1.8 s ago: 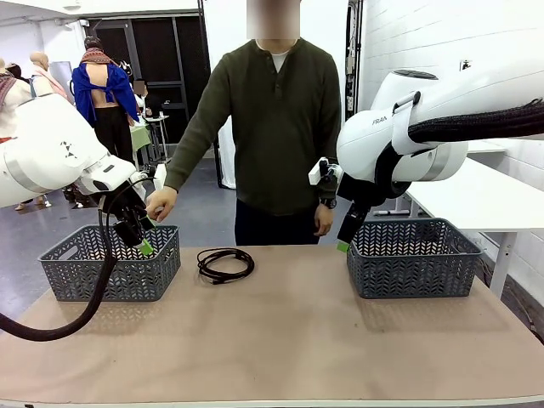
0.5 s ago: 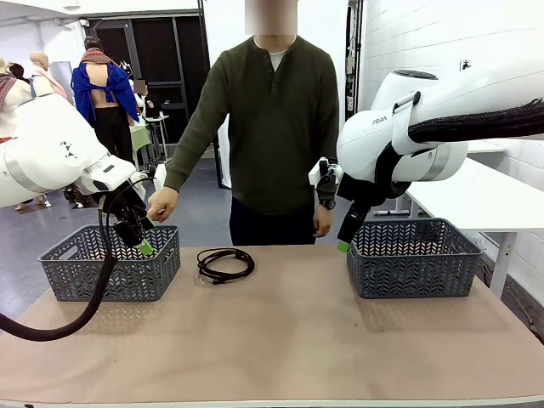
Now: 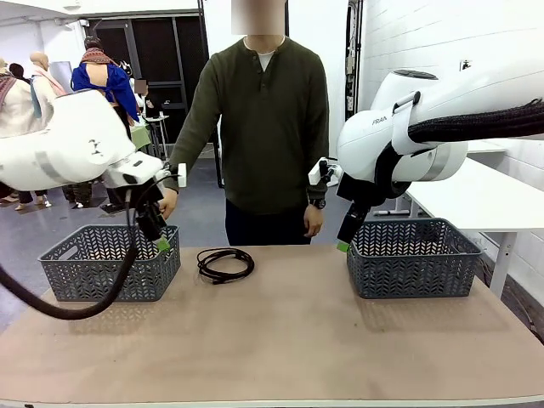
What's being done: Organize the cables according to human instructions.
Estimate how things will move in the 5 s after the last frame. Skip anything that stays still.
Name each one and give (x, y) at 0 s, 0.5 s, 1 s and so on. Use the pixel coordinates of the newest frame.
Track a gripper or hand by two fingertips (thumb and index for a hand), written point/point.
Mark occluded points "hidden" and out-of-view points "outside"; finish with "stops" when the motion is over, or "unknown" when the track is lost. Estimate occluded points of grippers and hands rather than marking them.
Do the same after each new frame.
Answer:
robot's left gripper: (168, 246)/(167, 227) (203, 232)/(195, 218) (215, 237)/(205, 224) (216, 235)/(206, 223) (229, 243)/(217, 232) (240, 255)/(226, 244) (242, 268)/(229, 257) (243, 274)/(232, 262) (245, 279)/(235, 266) (245, 282)/(236, 268) (247, 284)/(237, 270)

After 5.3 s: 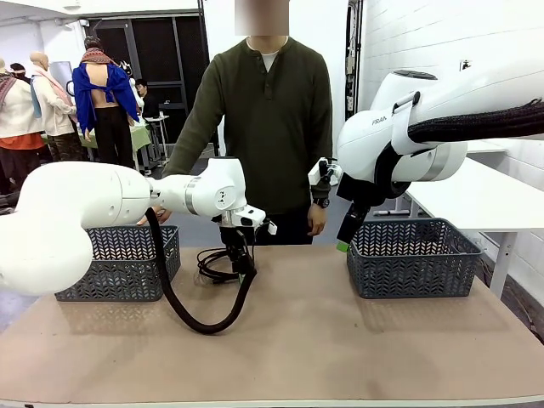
coiled black cable: (226, 265) (226, 265) (230, 259) (231, 241) (226, 216) (201, 202) (163, 207) (135, 213) (126, 219) (123, 224) (122, 235)
hand on the left: (160, 222)/(138, 224) (160, 222)/(138, 224) (160, 222)/(138, 224) (160, 222)/(137, 224) (163, 222)/(142, 223) (198, 230)/(190, 233) (216, 230)/(210, 233) (226, 230)/(222, 233) stops
robot's left gripper: (245, 284)/(238, 272) (243, 279)/(240, 274) (241, 275)/(240, 273) (243, 258)/(242, 256) (239, 224)/(239, 222) (208, 210)/(208, 208) (159, 217)/(159, 215) (129, 226)/(130, 224) (121, 229)/(122, 227) (118, 236)/(119, 234) (119, 237)/(120, 236)

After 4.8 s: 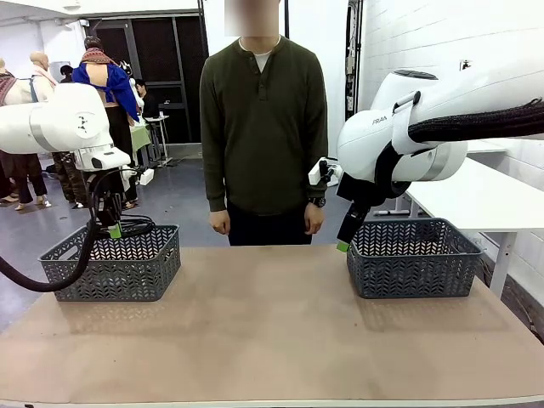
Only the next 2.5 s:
coiled black cable: (122, 227) (122, 247) (122, 267) stops

